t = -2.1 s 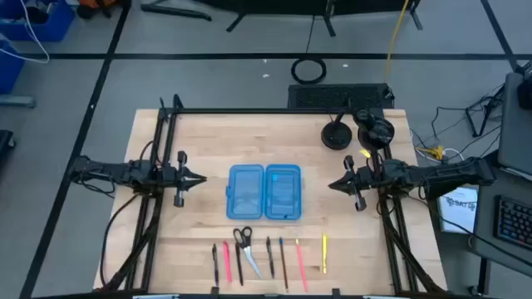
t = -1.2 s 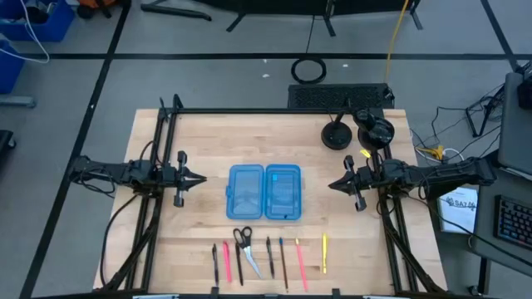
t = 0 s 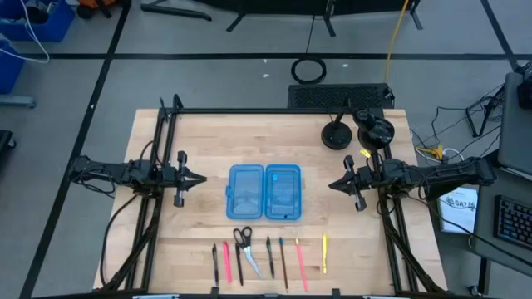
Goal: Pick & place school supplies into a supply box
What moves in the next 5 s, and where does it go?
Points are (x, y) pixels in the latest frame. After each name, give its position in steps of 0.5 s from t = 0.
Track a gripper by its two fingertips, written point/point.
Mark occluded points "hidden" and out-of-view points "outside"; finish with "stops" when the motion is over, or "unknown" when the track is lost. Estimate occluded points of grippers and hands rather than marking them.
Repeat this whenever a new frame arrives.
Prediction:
robot's left gripper: (207, 178)/(207, 180) (207, 178)/(207, 180) (207, 178)/(207, 180) (207, 177)/(207, 179) (207, 172)/(207, 174) (205, 165)/(205, 166) stops
robot's right gripper: (328, 187)/(328, 187) (328, 187)/(328, 187) (328, 187)/(328, 187) (328, 187)/(328, 187) (332, 181)/(332, 181) (307, 184)/(307, 184) (313, 216)/(313, 216) (311, 256)/(315, 255) (321, 257)/(327, 256) (325, 255)/(332, 254) (323, 262)/(330, 261)

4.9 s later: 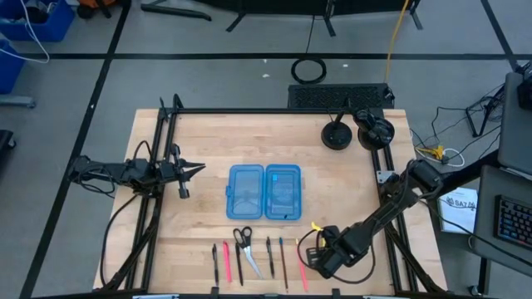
yellow pen: (324, 253) hidden hidden hidden hidden (314, 240) (299, 216) (283, 192) (277, 186) (275, 189) (273, 189)
robot's right gripper: (324, 260)/(331, 260) (329, 262)/(336, 261) (334, 260)/(339, 257) (336, 258)/(337, 258) (327, 253)/(328, 252) (316, 259)/(316, 259) (292, 216)/(293, 216) (283, 193)/(283, 193) (276, 200)/(277, 200) (273, 196)/(273, 196) (271, 198)/(271, 198)

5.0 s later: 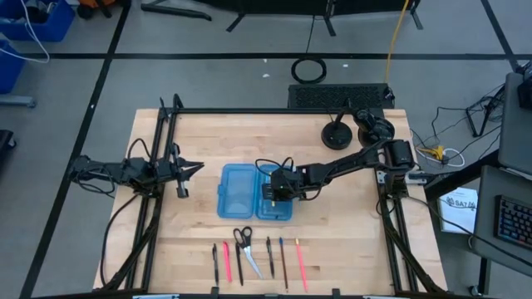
blue plastic supply box: (255, 192) (257, 192) (259, 193) (260, 194) (261, 194) (264, 194) stops
yellow pen: (273, 189) (276, 190) (280, 190) (283, 190) (290, 189) (294, 189) hidden hidden hidden hidden (293, 189)
robot's right gripper: (271, 198)/(271, 198) (276, 198)/(277, 198) (277, 199)/(278, 199) (282, 200)/(283, 200) (292, 199)/(293, 199) (294, 198)/(295, 198) (292, 200)/(295, 200) (285, 195)/(291, 194) (284, 192)/(285, 191) (286, 213)/(286, 213) (312, 193)/(312, 193)

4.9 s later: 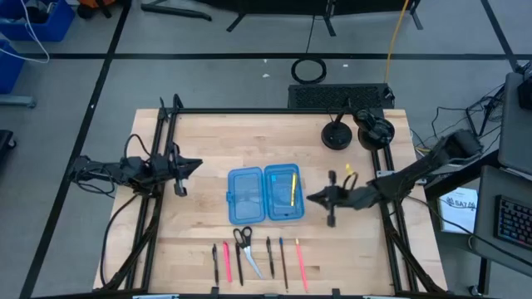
black pen: (215, 264) (215, 264) (215, 264) (215, 264) hidden hidden hidden hidden hidden hidden (273, 188)
robot's left gripper: (202, 160)/(203, 162) (210, 174)/(210, 175) (217, 202)/(217, 203) (217, 252)/(218, 253) (212, 270)/(214, 271) (213, 262)/(223, 264) (209, 266)/(221, 267) (214, 266)/(219, 267) (218, 262)/(219, 262) (227, 233)/(228, 234) (269, 209)/(270, 209)
robot's right gripper: (307, 196)/(307, 196) (323, 189)/(323, 189) (325, 197)/(325, 197) (328, 209)/(328, 209) stops

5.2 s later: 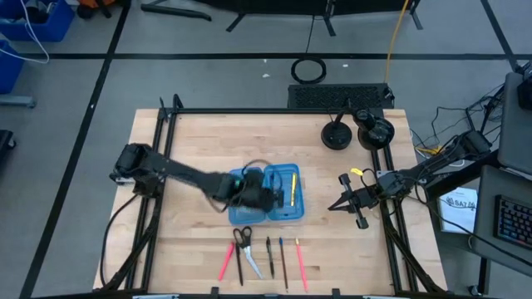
black pen: (273, 188) (285, 186) (284, 184) (288, 183) (286, 189) (286, 187) (288, 188) (289, 191) stops
robot's left gripper: (273, 192)/(275, 192) (289, 192)/(290, 192) (284, 189)/(285, 189) (289, 187)/(290, 187) (285, 194)/(286, 194) (286, 189)/(287, 190) (287, 193)/(288, 193) (290, 194)/(295, 195) (293, 183)/(301, 186) (236, 212)/(242, 221) (232, 242)/(234, 248)

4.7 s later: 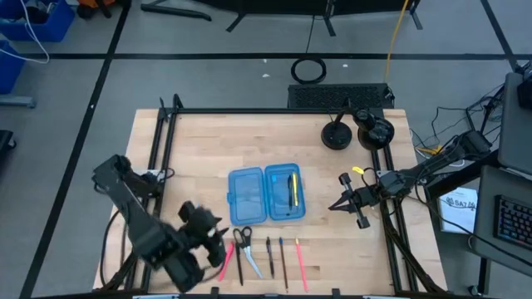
pink pen: (226, 261) (226, 261) (226, 261) (226, 261) (226, 261) (226, 261) (227, 262) (242, 239) (257, 217) (272, 195) (282, 184)
robot's left gripper: (223, 218)/(229, 227) (238, 252)/(238, 253) (229, 250)/(229, 250) (215, 253)/(215, 253) (219, 270)/(228, 277) (219, 268)/(226, 272) (223, 268)/(224, 268) (220, 256)/(221, 256) (231, 242)/(232, 242) (276, 209)/(277, 209) (287, 192)/(288, 192)

